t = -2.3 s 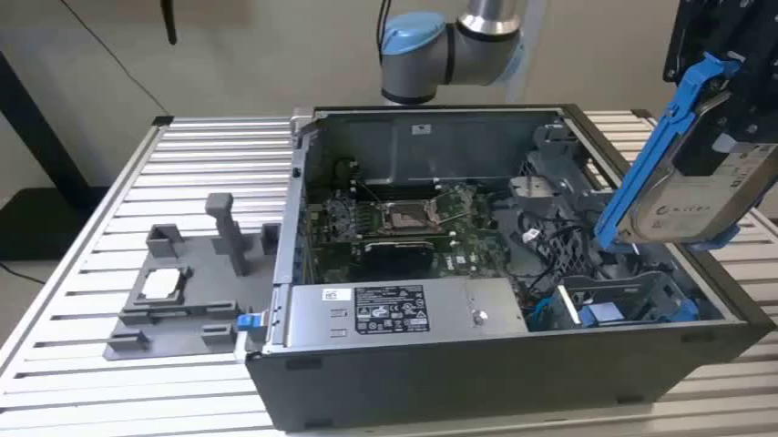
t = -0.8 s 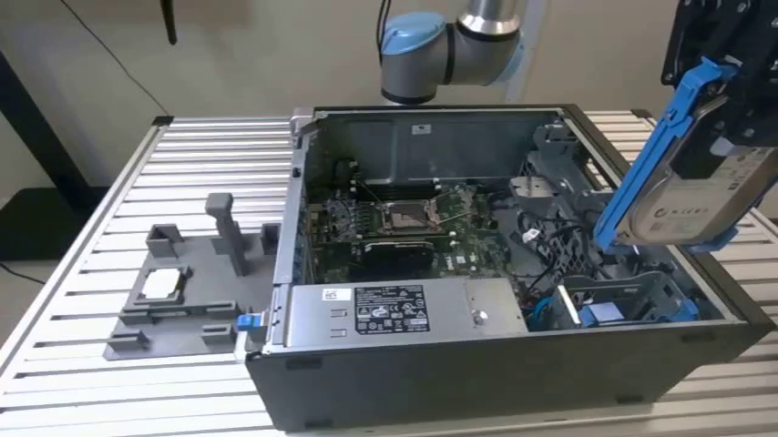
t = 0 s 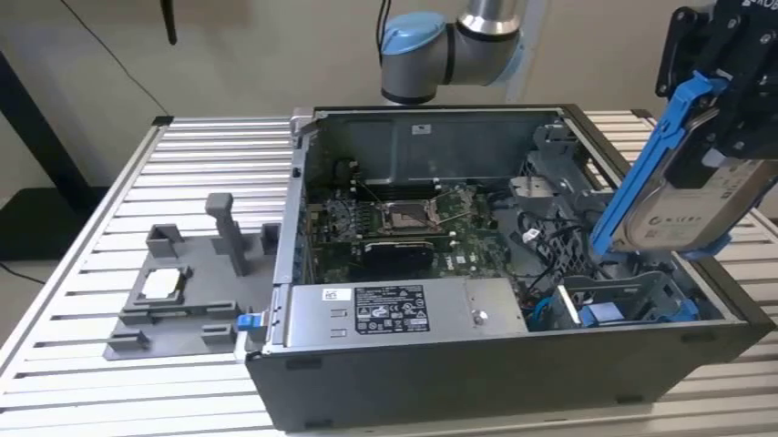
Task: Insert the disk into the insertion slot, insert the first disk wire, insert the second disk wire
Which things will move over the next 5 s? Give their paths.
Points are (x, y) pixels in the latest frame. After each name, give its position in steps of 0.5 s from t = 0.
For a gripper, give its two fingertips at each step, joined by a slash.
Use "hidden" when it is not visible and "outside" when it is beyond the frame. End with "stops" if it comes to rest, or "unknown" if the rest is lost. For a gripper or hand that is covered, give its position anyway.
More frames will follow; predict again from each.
hard disk in blue caddy: (699, 177) (696, 182) (693, 186) (687, 195) (680, 205) (674, 215) (668, 223) (663, 229) (658, 236) (654, 243) (648, 250)
gripper: (663, 166)/(682, 185) (661, 169)/(679, 188) (658, 174)/(676, 193) (653, 183)/(670, 202) (647, 192)/(664, 211) (642, 200)/(659, 220) (637, 208)/(653, 228) (633, 215)/(649, 234) (629, 221)/(645, 240) (625, 226)/(640, 245) (621, 232)/(635, 251)

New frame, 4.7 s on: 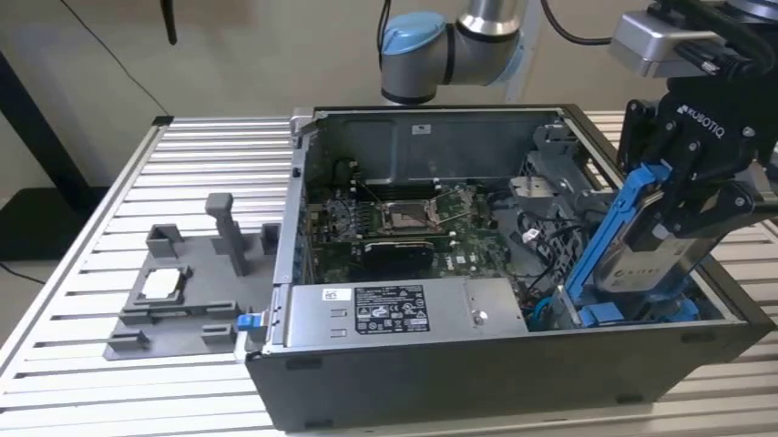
hard disk in blue caddy: (652, 245) (646, 252) (641, 260) (638, 264) (635, 269) (632, 274) (617, 299) (597, 331) stops
gripper: (623, 228)/(638, 247) (619, 235)/(633, 254) (614, 241)/(628, 261) (610, 248)/(623, 267) (606, 254)/(618, 273) (603, 257)/(616, 276) (603, 256)/(616, 276) (599, 249)/(621, 282) (601, 244)/(625, 279) (607, 231)/(632, 267) (617, 229)/(642, 264)

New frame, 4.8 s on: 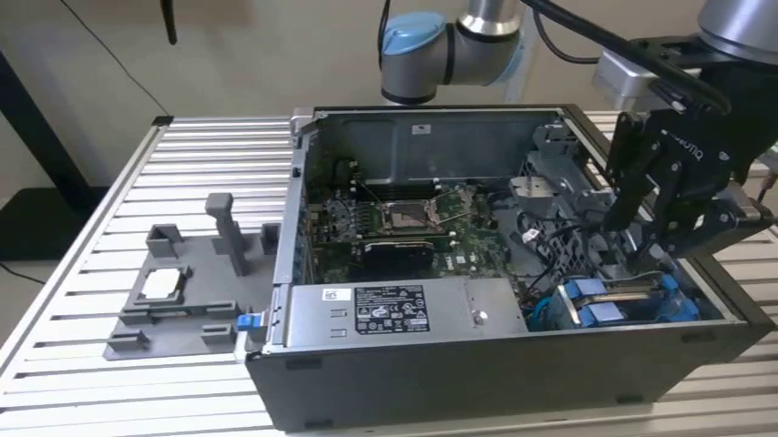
gripper: (611, 229)/(636, 265) (625, 227)/(652, 262) (641, 224)/(669, 258) (643, 218)/(672, 252) (638, 211)/(666, 243) (638, 211)/(666, 244) (641, 214)/(661, 238) (647, 222)/(653, 229) (647, 222)/(653, 229) stops

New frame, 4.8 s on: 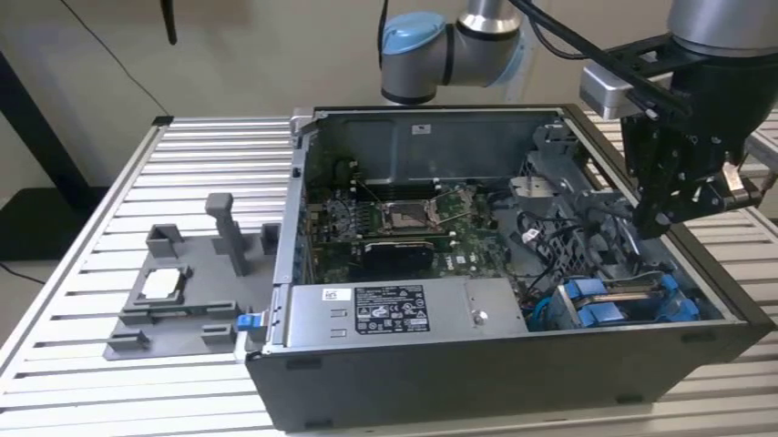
gripper: (644, 225)/(650, 232) (641, 228)/(647, 235) (641, 231)/(647, 238) (640, 233)/(646, 240) (640, 234)/(645, 241) (639, 235)/(645, 242) (642, 240)/(648, 247) (646, 245)/(652, 252) (647, 251)/(653, 259) (650, 257)/(656, 264) (650, 258)/(655, 266)

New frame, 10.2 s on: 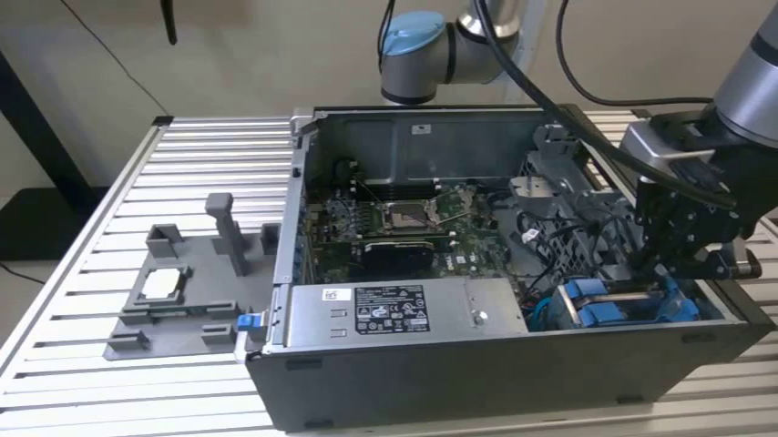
gripper: (640, 271)/(644, 278) (638, 274)/(643, 282) (636, 276)/(641, 284) (635, 274)/(642, 286) (641, 264)/(650, 278) (647, 254)/(657, 269) (652, 247)/(662, 262) (652, 247)/(662, 262) (647, 247)/(657, 262) stops

